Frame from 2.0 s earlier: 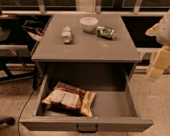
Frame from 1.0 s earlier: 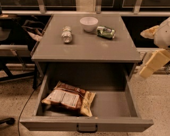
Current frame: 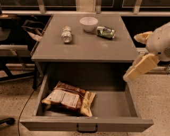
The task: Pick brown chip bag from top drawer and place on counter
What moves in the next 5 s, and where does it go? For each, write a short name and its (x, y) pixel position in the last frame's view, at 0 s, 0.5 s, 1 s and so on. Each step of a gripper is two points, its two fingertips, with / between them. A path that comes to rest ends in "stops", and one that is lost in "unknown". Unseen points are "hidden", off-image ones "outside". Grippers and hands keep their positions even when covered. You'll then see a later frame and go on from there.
robot gripper: (125, 79)/(134, 37) (115, 83)/(127, 45) (104, 87)/(120, 53) (95, 91)/(113, 60) (90, 96)/(106, 66) (85, 99)/(101, 70) (83, 100)/(97, 72) (80, 101)/(94, 74) (78, 103)/(91, 77) (76, 105)/(89, 80) (76, 107)/(88, 83)

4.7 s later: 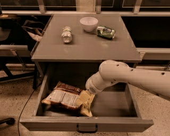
brown chip bag: (70, 99) (70, 99) (70, 99) (69, 98) (67, 99) (66, 99) (66, 92) (68, 85) (69, 85) (69, 88) (68, 88)
robot gripper: (76, 105)/(88, 81) (76, 108)/(87, 85) (77, 111)/(87, 89) (78, 112)/(85, 95) (78, 110)/(81, 102) (78, 108)/(81, 103) (79, 99)/(81, 95) (83, 92)/(85, 87) (86, 93)/(90, 86) (89, 97)/(93, 88) (90, 97)/(94, 88)

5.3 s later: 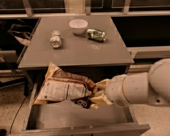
brown chip bag: (67, 88) (62, 87) (59, 82) (59, 72) (63, 55) (64, 53) (68, 49) (74, 47) (79, 45) (83, 43) (84, 42)
robot gripper: (90, 97)/(95, 87) (90, 97)/(94, 86) (88, 92)/(93, 81) (85, 82)/(91, 72) (84, 65)/(90, 56) (85, 63)/(91, 55) (88, 59)/(93, 52) (90, 56)/(95, 49) (93, 53)/(97, 47) (95, 51)/(99, 44) (95, 51)/(102, 41)

